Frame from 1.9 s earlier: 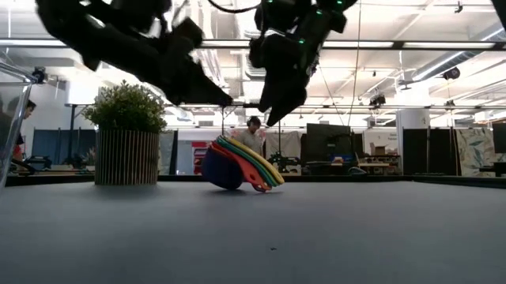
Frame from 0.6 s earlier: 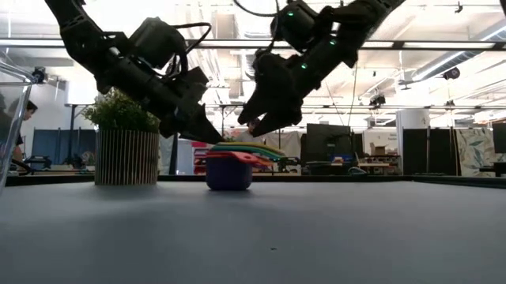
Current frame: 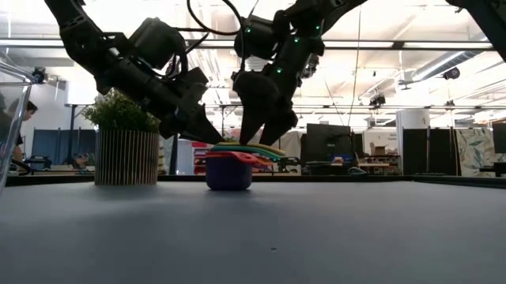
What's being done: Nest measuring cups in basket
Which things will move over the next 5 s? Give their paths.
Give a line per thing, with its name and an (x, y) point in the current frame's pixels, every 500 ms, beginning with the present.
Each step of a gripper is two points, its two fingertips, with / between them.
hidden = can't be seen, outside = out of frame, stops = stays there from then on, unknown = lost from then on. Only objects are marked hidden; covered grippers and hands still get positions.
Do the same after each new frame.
robot's left gripper: (223, 146)/(223, 146) (223, 135)/(223, 135) (211, 125)/(211, 125) (243, 169)/(243, 169) (253, 162)/(253, 162) (260, 155)/(260, 155) (259, 150)/(259, 150) (226, 94)/(226, 94) (188, 93)/(188, 93) stops
robot's right gripper: (243, 145)/(259, 153) (234, 124)/(251, 135) (269, 133)/(283, 138) (278, 155)/(293, 157) (273, 155)/(287, 157) (271, 154)/(286, 157) (272, 144)/(286, 149) (267, 122)/(276, 133) (254, 132)/(266, 142) (254, 154)/(266, 158) (253, 153)/(265, 158)

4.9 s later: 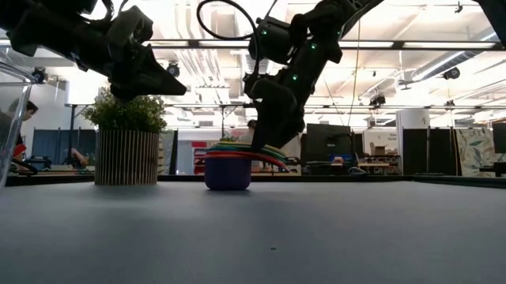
stack of colorful measuring cups: (236, 165) (236, 165) (236, 164) (236, 165) (236, 166) (235, 166) (233, 163) (216, 135) (187, 93) (171, 76) (195, 133)
yellow measuring cup: (240, 147) (240, 147) (241, 147) (240, 149) (240, 151) (239, 151) (237, 148) (221, 117) (195, 71) (180, 52) (200, 115)
robot's left gripper: (185, 91)/(185, 91) (186, 91)/(186, 91) (185, 92)/(185, 92) (185, 92)/(185, 92) (185, 88)/(185, 88) (185, 88)/(185, 88) (183, 81)/(183, 81) (161, 75)/(161, 75) (152, 78)/(152, 78) (153, 75)/(153, 75) (162, 72)/(162, 72)
robot's right gripper: (253, 153)/(265, 158) (256, 171)/(268, 172) (259, 167)/(267, 167) (265, 175)/(269, 174) (269, 183)/(270, 182) (260, 174)/(264, 172) (259, 172)/(260, 171) (250, 139)/(251, 140) (212, 78)/(213, 85) (211, 79)/(212, 85) (219, 133)/(223, 135)

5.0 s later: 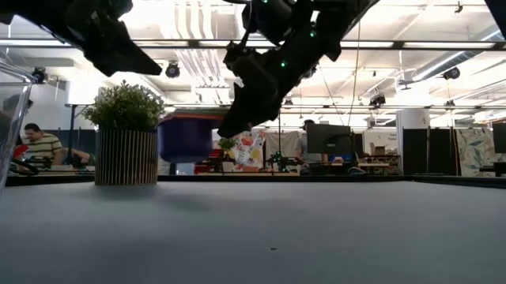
stack of colorful measuring cups: (195, 133) (211, 154) (217, 161) (220, 166) (220, 166) (221, 166) (224, 168) stops
yellow measuring cup: (200, 115) (216, 137) (222, 145) (226, 149) (226, 149) (226, 149) (224, 150) stops
robot's left gripper: (162, 72)/(162, 72) (183, 100)/(183, 100) (192, 107)/(192, 107) (194, 122)/(194, 122) (197, 158)/(196, 159) (201, 165)/(201, 165) (200, 168)/(200, 168) (194, 157)/(194, 157) (208, 109)/(208, 109) (238, 100)/(252, 91) (226, 111)/(253, 113)
robot's right gripper: (219, 133)/(223, 135) (235, 153)/(239, 153) (236, 160)/(244, 160) (256, 119)/(262, 126) (282, 149)/(282, 149) (279, 173)/(279, 173) (251, 170)/(251, 170) (242, 159)/(242, 159) (281, 124)/(281, 124) (320, 83)/(320, 83) (334, 99)/(334, 99)

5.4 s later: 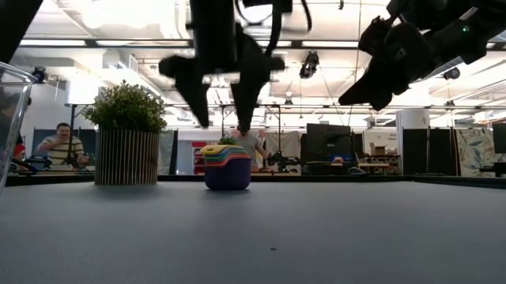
yellow measuring cup: (220, 151) (221, 148) (222, 145) (228, 169) (233, 188) (233, 188) (233, 188) (233, 188) (230, 171) (225, 144) (220, 116)
robot's left gripper: (207, 128)/(244, 131) (209, 147)/(249, 140) (208, 151)/(248, 144) (216, 109)/(249, 105) (231, 82)/(241, 79) (242, 134)/(241, 143) (237, 160)/(229, 174) (234, 175)/(231, 182) (232, 179)/(231, 182) (249, 156)/(249, 156) (236, 80)/(236, 80)

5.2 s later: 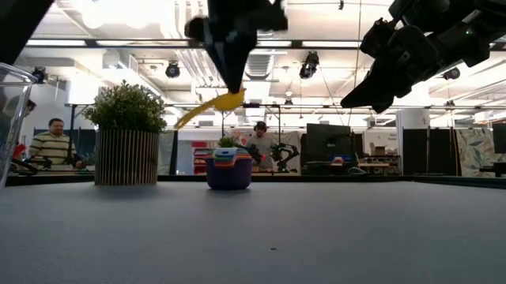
yellow measuring cup: (218, 105) (216, 128) (218, 143) (218, 148) stops
robot's left gripper: (234, 92)/(234, 92) (232, 120)/(232, 120) (236, 136)/(236, 136) (229, 129)/(239, 132) (211, 109)/(216, 113) (194, 123)/(199, 123) (189, 141)/(191, 149) (186, 155)/(187, 162) (186, 160)/(189, 161) (229, 120)/(235, 112) (213, 134)/(236, 127)
robot's right gripper: (341, 104)/(341, 104) (344, 107)/(344, 107) (344, 106)/(344, 106) (344, 107)/(344, 107) (352, 115)/(352, 115) (353, 107)/(353, 107) (349, 101)/(349, 101) stops

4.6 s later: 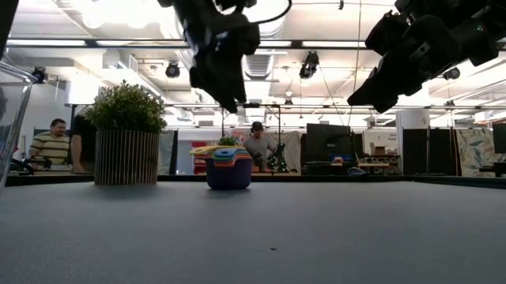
stack of colorful measuring cups: (229, 168) (229, 168) (229, 168) (229, 168) (229, 169) (230, 169) (236, 169) (240, 168) (244, 166) (239, 160) (223, 146)
yellow measuring cup: (217, 151) (217, 151) (217, 151) (224, 151) (230, 151) (232, 151) (239, 151) (239, 151) (238, 151) (236, 143) (224, 127)
robot's left gripper: (235, 114)/(243, 104) (213, 136)/(237, 128) (202, 148)/(234, 142) (215, 157)/(252, 146) (214, 165)/(253, 157) (212, 187)/(248, 185) (229, 174)/(265, 168) (222, 180)/(248, 178) (221, 179)/(233, 179) (210, 166)/(218, 167) (195, 143)/(202, 143)

